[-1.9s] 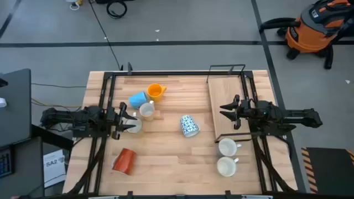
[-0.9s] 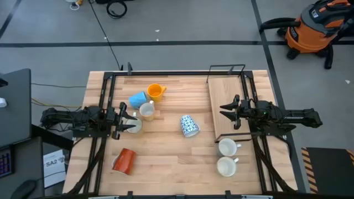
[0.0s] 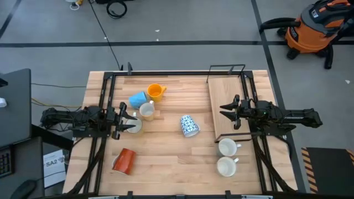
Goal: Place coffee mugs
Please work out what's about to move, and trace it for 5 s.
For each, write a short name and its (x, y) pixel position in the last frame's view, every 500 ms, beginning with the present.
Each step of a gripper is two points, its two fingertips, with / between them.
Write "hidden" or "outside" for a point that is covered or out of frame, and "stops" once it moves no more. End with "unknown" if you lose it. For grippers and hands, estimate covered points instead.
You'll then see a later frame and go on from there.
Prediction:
yellow mug: (156, 92) (156, 92) (156, 92) (156, 92) (156, 92) (156, 92) (156, 92) (156, 92) (158, 92) (166, 90) (176, 92)
robot's left gripper: (138, 120)/(136, 126) (137, 119)/(136, 125) (129, 101)/(129, 107) (138, 83)/(141, 86) (146, 75)/(149, 78) (146, 80)/(150, 82) (148, 85)/(151, 87) (148, 89)/(152, 91) (152, 89)/(152, 89) (160, 87)/(160, 87) (170, 89)/(171, 89)
robot's right gripper: (219, 111)/(220, 106) (219, 111)/(220, 106) (219, 111)/(220, 106) (219, 111)/(220, 106) (219, 111)/(220, 106) (219, 111)/(220, 106) (219, 111)/(220, 106) (219, 111)/(220, 106) (223, 105)/(223, 100) (227, 96)/(227, 92) (212, 83)/(215, 80)

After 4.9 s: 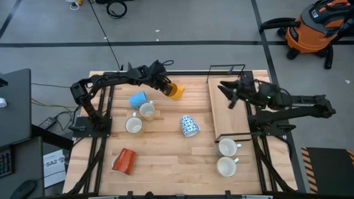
yellow mug: (175, 91) (180, 97) (179, 96) (179, 95) (179, 94) stops
robot's left gripper: (169, 88)/(169, 88) (174, 92)/(174, 92) (173, 91)/(174, 91) (173, 91)/(174, 91) (174, 90)/(174, 90) (176, 88)/(176, 88) (176, 87)/(176, 87) stops
robot's right gripper: (216, 85)/(219, 82) (191, 81)/(195, 77) (182, 87)/(185, 83) (180, 91)/(184, 86) (180, 92)/(185, 86) (181, 90)/(186, 85) (183, 89)/(187, 85) (184, 87)/(186, 86) stops

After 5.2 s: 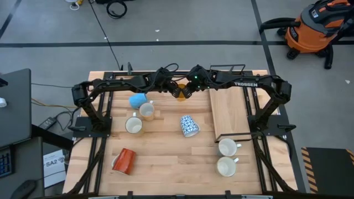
yellow mug: (181, 92) (181, 93) (181, 92) (182, 92) (189, 90) (207, 86) (224, 82) (229, 80) (233, 78) stops
robot's left gripper: (176, 84)/(177, 85) (176, 84)/(177, 85) (176, 83)/(177, 84) (175, 82)/(178, 84) (179, 77)/(182, 78) stops
robot's right gripper: (186, 87)/(187, 87) (186, 86)/(187, 86) (186, 86)/(187, 85) (187, 86)/(187, 86) (194, 84)/(194, 83) (211, 79)/(212, 78) (234, 76)/(235, 76) (240, 73)/(241, 72) (239, 72)/(240, 72) (239, 74)/(239, 74) (237, 74)/(239, 74)

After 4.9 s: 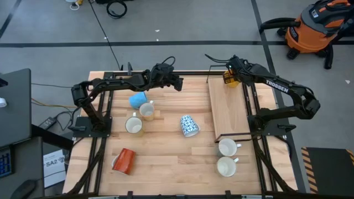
robot's left gripper: (179, 77)/(183, 79) (179, 77)/(183, 79) (179, 77)/(183, 79) (179, 77)/(183, 79) (179, 77)/(183, 79) (179, 80)/(182, 84) (159, 84)/(162, 87) (140, 91)/(144, 93) (141, 90)/(146, 91) (146, 90)/(150, 90) (140, 90)/(145, 90)
robot's right gripper: (237, 74)/(238, 74) (237, 74)/(239, 74) (236, 74)/(240, 73) (235, 73)/(240, 72) (235, 71)/(240, 71) (228, 77)/(233, 75) (218, 84)/(222, 82) (212, 89)/(215, 86) (208, 90)/(211, 87) (204, 87)/(208, 85) (204, 87)/(207, 85)

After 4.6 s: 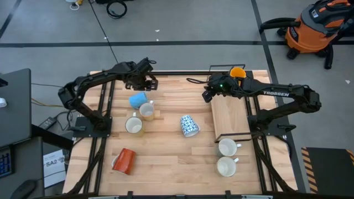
light blue mug: (138, 100) (138, 100) (138, 100) (138, 100) (134, 103) (129, 106) (124, 109) (123, 111) (122, 113) (122, 113) (127, 105)
robot's left gripper: (145, 90)/(150, 90) (139, 89)/(144, 89) (140, 90)/(145, 90) (140, 93)/(145, 94) (133, 97)/(138, 99) (127, 101)/(132, 103) (125, 105)/(130, 107) (123, 106)/(127, 108) (120, 106)/(121, 107) stops

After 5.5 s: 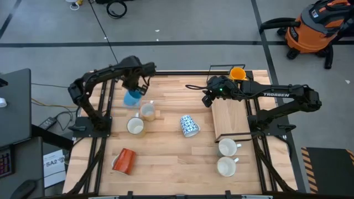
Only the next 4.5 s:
light blue mug: (132, 97) (155, 80) (174, 90) (179, 92) stops
robot's left gripper: (128, 89)/(128, 89) (153, 72)/(154, 72) (168, 85)/(169, 85) (172, 88)/(173, 88) (173, 88)/(173, 88) (172, 87)/(175, 87) (171, 82)/(174, 83) (164, 81)/(166, 84) (162, 80)/(164, 83) (160, 82)/(162, 84)
robot's right gripper: (203, 91)/(206, 88) (203, 91)/(206, 88) (202, 91)/(205, 88) (202, 91)/(205, 88) (202, 91)/(205, 88) (202, 91)/(205, 88) (201, 93)/(204, 90) (194, 84)/(196, 82) (185, 82)/(189, 80) (184, 86)/(187, 85)

